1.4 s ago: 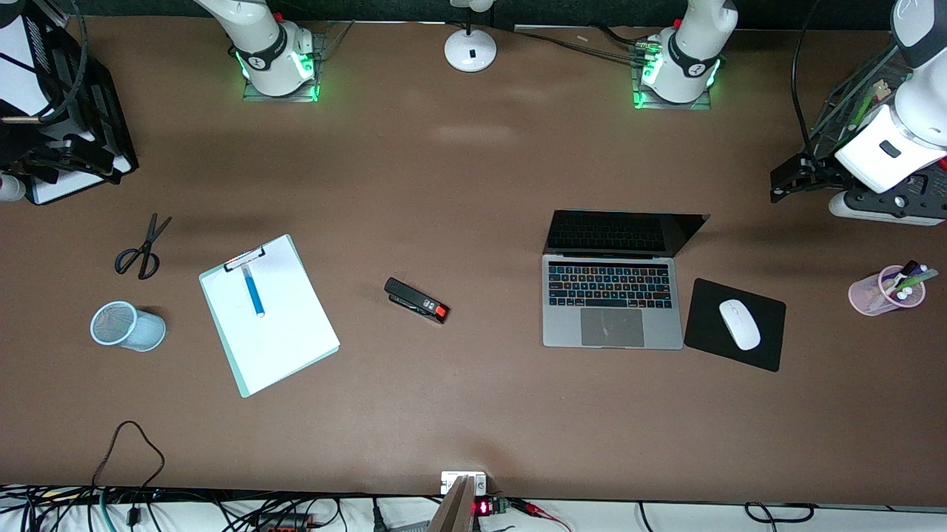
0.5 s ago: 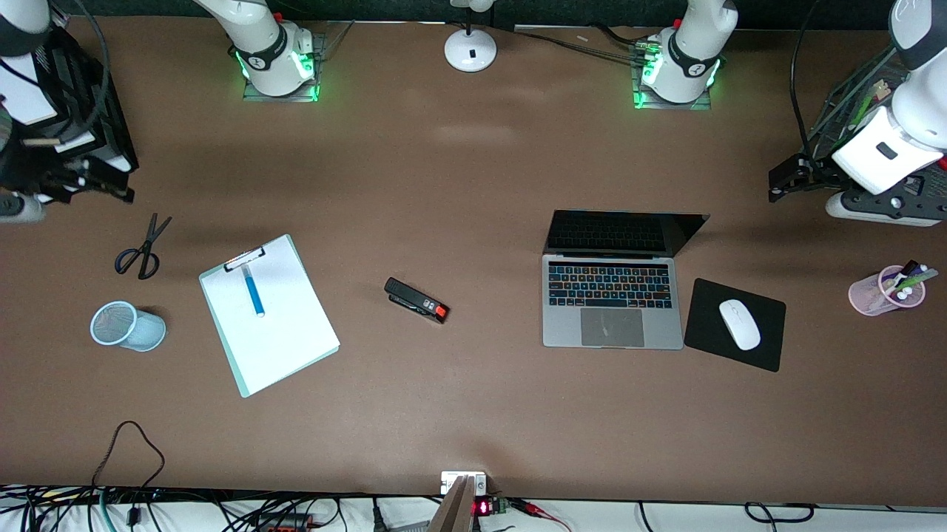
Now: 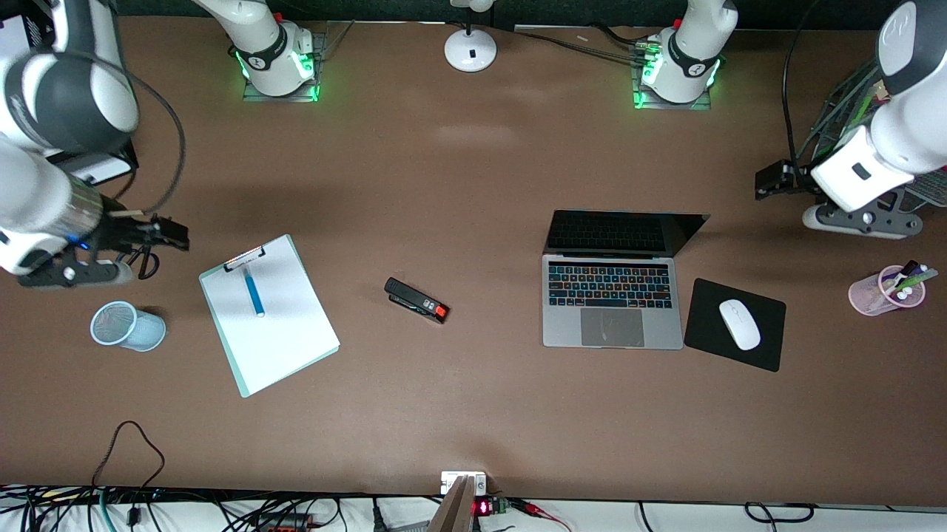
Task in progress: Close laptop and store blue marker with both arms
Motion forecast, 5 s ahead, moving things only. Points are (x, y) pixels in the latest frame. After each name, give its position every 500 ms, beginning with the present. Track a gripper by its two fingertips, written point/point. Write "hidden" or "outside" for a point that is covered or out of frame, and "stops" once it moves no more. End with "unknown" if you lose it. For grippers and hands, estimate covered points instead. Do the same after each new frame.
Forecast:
blue marker: (253, 290) (253, 290) (253, 290) (253, 290) (253, 290) (253, 290) (253, 290) (253, 290) (253, 290) (250, 292) (207, 309)
silver laptop: (614, 279) (614, 279) (614, 279) (614, 279) (614, 279) (614, 279) (614, 281) (614, 287) (614, 294) stops
robot's left gripper: (755, 197)/(808, 203) (742, 188)/(754, 189) (694, 169)/(696, 170) (670, 161)/(672, 161) (658, 166)/(659, 166) (633, 181)/(633, 181) (635, 208)/(636, 208) (633, 226)/(633, 226) (631, 249)/(631, 249) (631, 281)/(631, 281) (627, 306)/(627, 306)
robot's right gripper: (142, 260)/(193, 257) (194, 297)/(240, 288) (210, 311)/(251, 295) (230, 320)/(268, 304) (236, 316)/(267, 301) (244, 309)/(265, 298) (247, 308)/(262, 300) (251, 306)/(258, 303) (251, 306)/(258, 303) (250, 309)/(257, 306) (215, 326)/(223, 322)

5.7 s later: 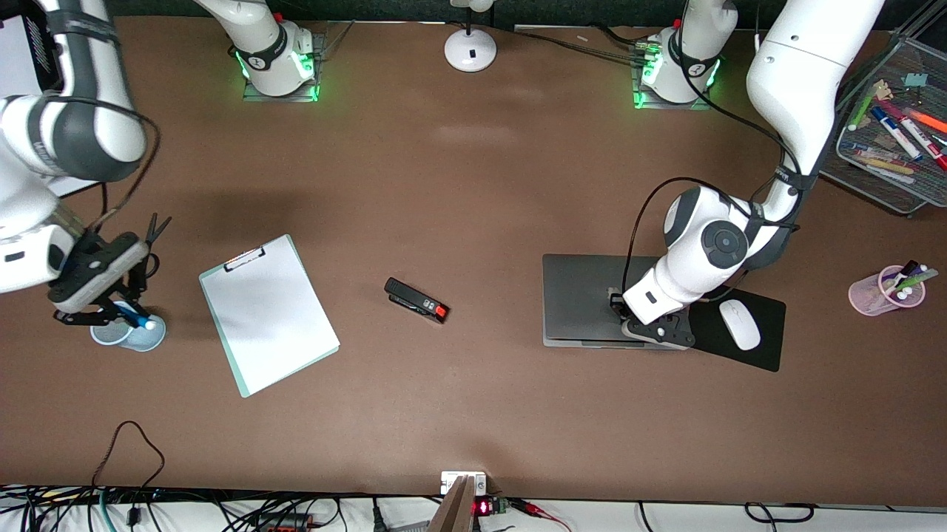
blue marker: (132, 313) (118, 301) (117, 289) (117, 281) (117, 277) (119, 288) (119, 300) (116, 312) (117, 318) (122, 320) (129, 326)
robot's left gripper: (623, 318)/(624, 318) (619, 323)/(620, 323) (623, 330)/(624, 330) (650, 309)/(651, 309) (684, 270)/(689, 271) (701, 253)/(740, 262) (721, 222)/(778, 233) (759, 194)/(817, 197) stops
robot's right gripper: (134, 325)/(142, 318) (127, 304)/(131, 296) (128, 283)/(130, 275) (119, 278)/(121, 270) (121, 272)/(123, 264) (113, 287)/(115, 280) (127, 293)/(129, 286) (117, 309)/(120, 302) (117, 312)/(121, 305) (128, 312)/(131, 305) (125, 314)/(131, 301)

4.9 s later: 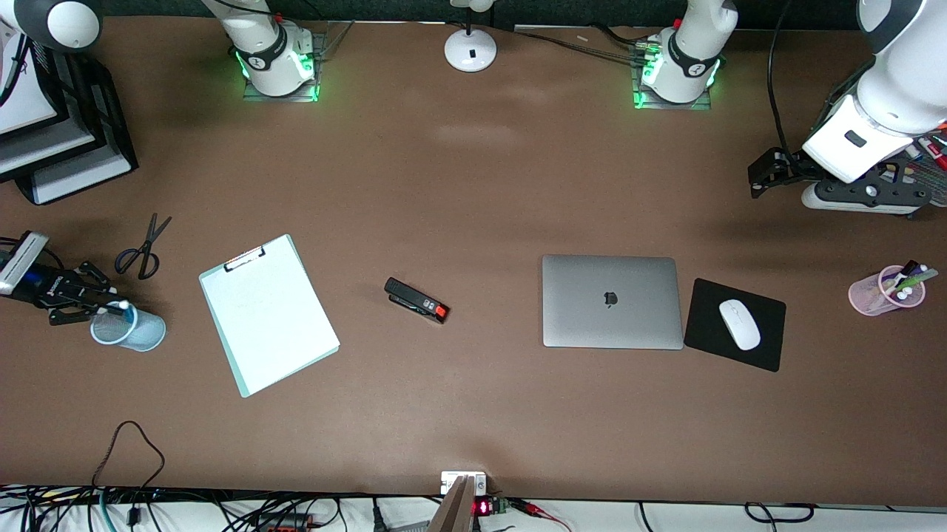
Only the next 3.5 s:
robot's right gripper: (127, 312)/(131, 303) (94, 323)/(112, 283) (87, 304)/(105, 256) (119, 275)/(149, 237) (136, 259)/(174, 245) (89, 216)/(144, 214) (47, 193)/(103, 196) (48, 173)/(104, 176)

